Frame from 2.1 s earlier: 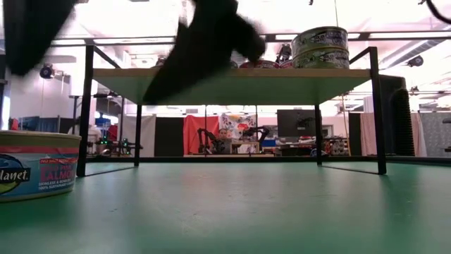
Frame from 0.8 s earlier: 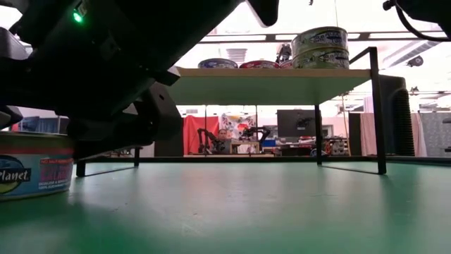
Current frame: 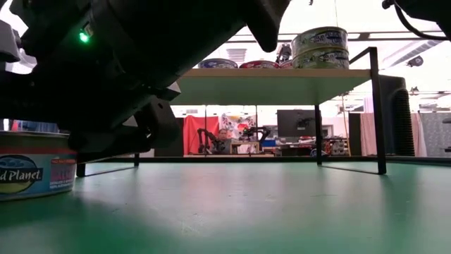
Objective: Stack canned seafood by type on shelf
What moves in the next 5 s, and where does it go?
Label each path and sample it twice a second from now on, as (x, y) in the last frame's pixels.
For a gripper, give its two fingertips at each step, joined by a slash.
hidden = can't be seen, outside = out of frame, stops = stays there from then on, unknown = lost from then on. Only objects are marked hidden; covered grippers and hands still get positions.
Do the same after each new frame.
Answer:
blue and pink salmon can: (23, 166) (23, 164) (3, 34) (73, 32) (142, 29) (169, 48) (172, 55) (168, 55) (161, 54) stops
left gripper: (0, 164)/(73, 162) (0, 164)/(73, 162) (0, 39)/(37, 38) (63, 36)/(100, 36) (126, 33)/(164, 34) (151, 53)/(189, 55) (155, 61)/(192, 63) (148, 60)/(188, 64) (140, 58)/(182, 64) stops

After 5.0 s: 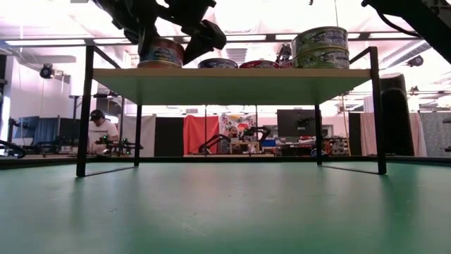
left gripper: (141, 57)/(183, 64) (141, 57)/(183, 65) (142, 57)/(183, 66) (145, 60)/(183, 66) (140, 66)/(180, 69) (144, 57)/(173, 64) (162, 25)/(173, 32) (144, 0)/(186, 14) outside outside outside

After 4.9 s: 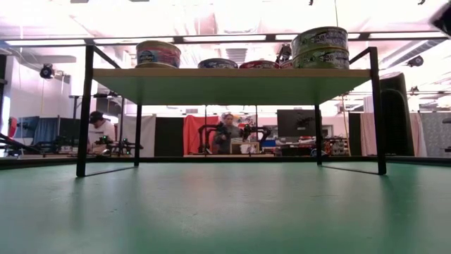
blue and pink salmon can: hidden hidden hidden hidden hidden hidden (292, 176) (292, 176) (292, 176) (307, 177) (377, 179)
left gripper: outside outside outside outside outside outside outside outside outside (114, 129)/(139, 131) (260, 233)/(243, 157)
right gripper: outside outside outside outside outside outside outside outside outside (450, 200)/(392, 164) (450, 227)/(371, 169)

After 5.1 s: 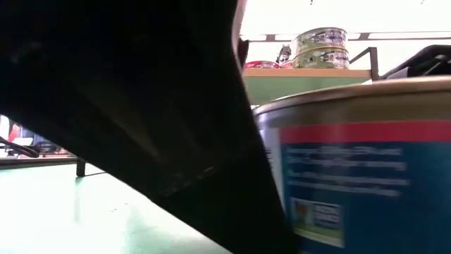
blue and pink salmon can: (391, 180) (429, 175) (419, 171) (402, 169) (402, 164) (365, 150) (326, 141) (197, 0) (168, 1) (189, 8) (211, 16)
left gripper: (289, 253)/(264, 162) (304, 253)/(282, 165) (284, 252)/(278, 164) (265, 252)/(270, 162) (264, 252)/(269, 162) (234, 233)/(241, 160) (125, 186)/(162, 145) (27, 34)/(70, 51) outside outside outside
right gripper: (450, 233)/(366, 169) (450, 233)/(397, 169) (450, 233)/(396, 169) (450, 233)/(379, 169) (450, 233)/(371, 169) (374, 224)/(336, 167) (319, 220)/(310, 162) (210, 33)/(204, 4) (185, 23)/(190, 7) (194, 26)/(210, 18) (204, 29)/(230, 29)

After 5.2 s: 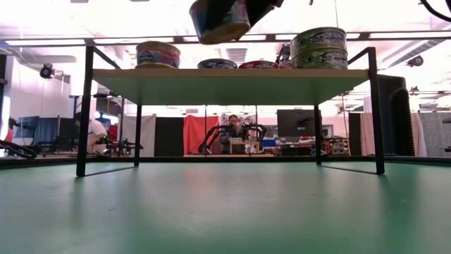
blue and pink salmon can: (220, 18) (211, 39) (206, 44) (210, 38) (214, 47) (217, 49) (220, 49) (216, 49) (207, 49) stops
left gripper: outside outside outside (158, 13)/(180, 0) (163, 14)/(187, 0) (178, 22)/(195, 12) (194, 31)/(203, 28) (184, 36)/(199, 31) (168, 50)/(190, 42) (185, 49)/(195, 44) (193, 42)/(202, 37)
right gripper: (208, 30)/(238, 34) (197, 52)/(235, 53) (190, 56)/(232, 58) (194, 48)/(235, 52) (201, 57)/(241, 62) (204, 59)/(244, 65) (205, 60)/(246, 65) (201, 57)/(243, 66) (195, 54)/(235, 67) (203, 44)/(235, 64) (206, 18)/(231, 49)

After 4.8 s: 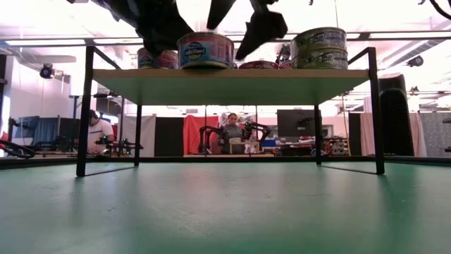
blue and pink salmon can: (205, 52) (205, 52) (205, 52) (212, 52) (242, 54) (257, 57) (261, 58) (261, 58) (261, 58) hidden (261, 58)
blue and pink salmon can: hidden hidden hidden hidden hidden hidden hidden hidden hidden (373, 162) (390, 169)
left gripper: (185, 49)/(196, 44) (204, 30)/(211, 27) outside outside outside outside outside outside outside (0, 60)/(19, 59) (0, 60)/(10, 60)
right gripper: (211, 28)/(238, 59) (199, 2)/(221, 33) (206, 14)/(214, 25) (204, 44)/(213, 46) (236, 47)/(245, 48) (251, 51)/(261, 49) outside outside outside outside outside

